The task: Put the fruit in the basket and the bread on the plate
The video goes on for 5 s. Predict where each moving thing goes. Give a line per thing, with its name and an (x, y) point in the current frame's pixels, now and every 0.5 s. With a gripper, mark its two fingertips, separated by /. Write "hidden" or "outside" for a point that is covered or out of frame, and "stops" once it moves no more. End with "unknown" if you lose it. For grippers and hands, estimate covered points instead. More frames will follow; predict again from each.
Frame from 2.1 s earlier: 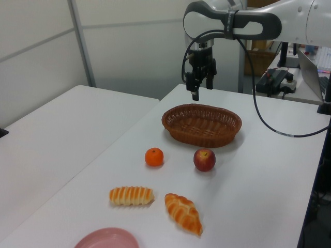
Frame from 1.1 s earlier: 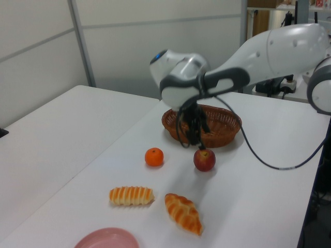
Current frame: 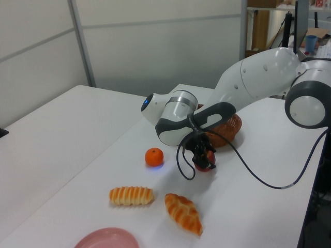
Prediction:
red apple: (204, 160) (197, 145) (202, 116) (208, 121) (199, 125) (199, 126) (193, 127) (191, 128) (191, 128) hidden (191, 128)
ridged bread roll: (131, 196) (131, 196) (131, 196) (131, 196) (131, 196) (131, 196) (131, 196) (131, 196) (130, 195) (128, 185) (108, 196)
gripper: (215, 153)/(214, 168) (207, 145)/(205, 159) (214, 107)/(206, 118) (223, 124)/(217, 136) (219, 112)/(210, 125) (168, 123)/(158, 135) (143, 162)/(135, 179) (138, 187)/(133, 205) (137, 194)/(135, 201) (135, 186)/(135, 187) (117, 187)/(117, 188)

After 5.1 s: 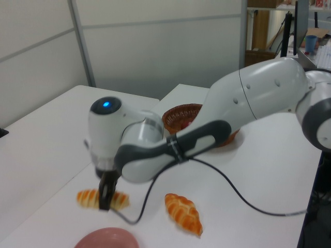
orange: hidden (154, 157) (154, 157) hidden (154, 157) (154, 157) (154, 157) (154, 157) (153, 157) (155, 131) (184, 115)
gripper: (110, 198)/(110, 198) outside outside (135, 197)/(132, 224) (167, 135)/(157, 155) (158, 145)/(147, 161) (164, 142)/(154, 158) (166, 147)/(156, 163) (161, 151)/(154, 164) (159, 134)/(149, 146) (199, 101)/(187, 109)

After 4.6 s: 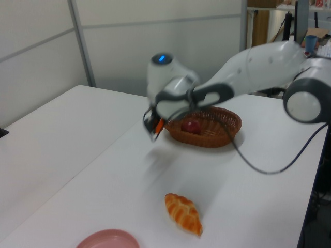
orange: (156, 125) (192, 113) (206, 117) (206, 120) (205, 120) (205, 120) hidden (205, 120) (205, 120) hidden (205, 120)
croissant: (184, 213) (184, 213) (184, 213) (184, 213) (184, 213) (184, 213) (184, 213) (185, 214) (185, 214) (170, 209) (135, 220)
gripper: (165, 123)/(154, 133) (205, 104)/(193, 112) (217, 107)/(204, 116) (207, 100)/(192, 111) (177, 128)/(164, 141) (168, 168)/(157, 187) (171, 192)/(164, 215) (178, 199)/(174, 222) (179, 203)/(176, 216) (168, 199)/(167, 204) (119, 206)/(116, 211)

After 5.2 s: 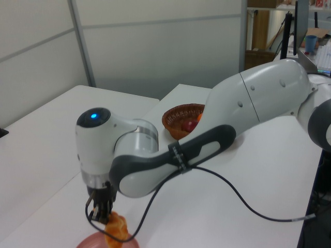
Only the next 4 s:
croissant: (116, 231) (117, 238) (127, 231) stops
gripper: (107, 217)/(104, 222) (110, 213)/(102, 230) (114, 176)/(98, 198) (160, 123)/(144, 136) (194, 99)/(179, 109) (206, 93)/(191, 102) (211, 91)/(196, 102) (214, 94)/(200, 105) (213, 95)/(198, 106)

